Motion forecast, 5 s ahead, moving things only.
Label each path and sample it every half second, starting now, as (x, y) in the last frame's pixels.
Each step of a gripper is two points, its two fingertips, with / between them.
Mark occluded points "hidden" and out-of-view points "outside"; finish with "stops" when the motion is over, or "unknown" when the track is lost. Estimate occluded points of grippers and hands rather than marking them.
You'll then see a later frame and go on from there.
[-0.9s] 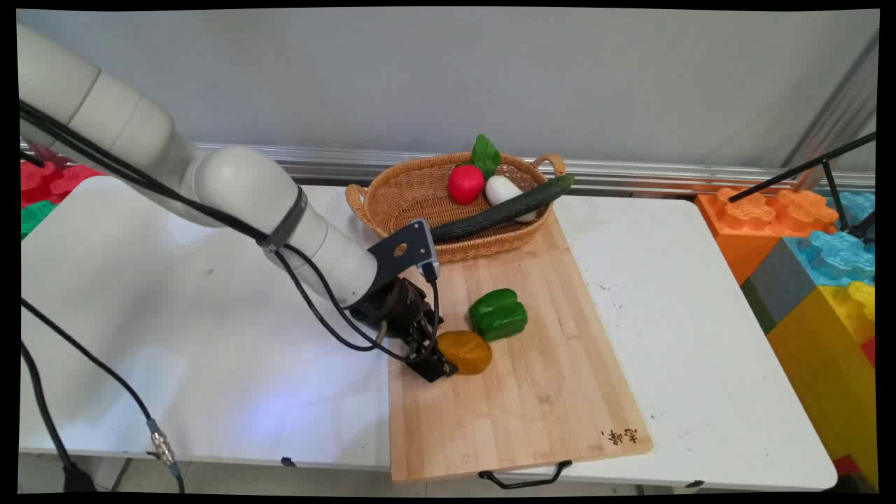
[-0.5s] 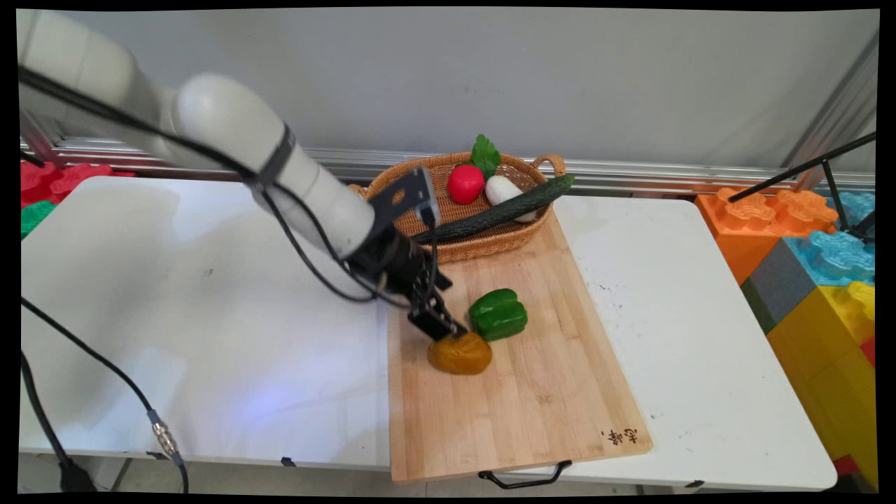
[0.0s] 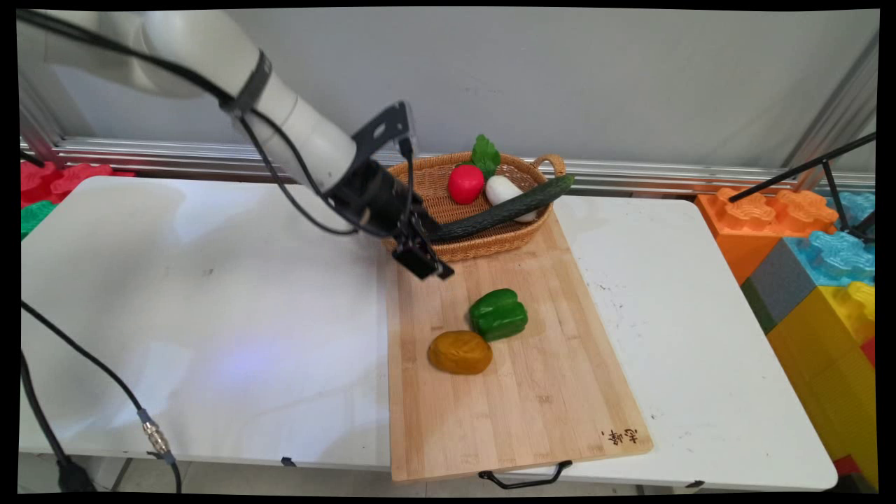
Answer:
dark green cucumber: (494, 214) (494, 214) (494, 214) (494, 214) (494, 214) (499, 201) (504, 189) (524, 187) (554, 212) (562, 277) (548, 332)
black robot gripper: (449, 274)/(438, 228) (448, 219)/(438, 177) (461, 220)/(451, 184) (475, 226)/(464, 195) (489, 231)/(477, 206) (494, 217)/(484, 195) (500, 203)/(491, 185) (523, 203)/(514, 185) (557, 230)/(547, 210) (570, 296)/(559, 274) (555, 352)/(545, 329)

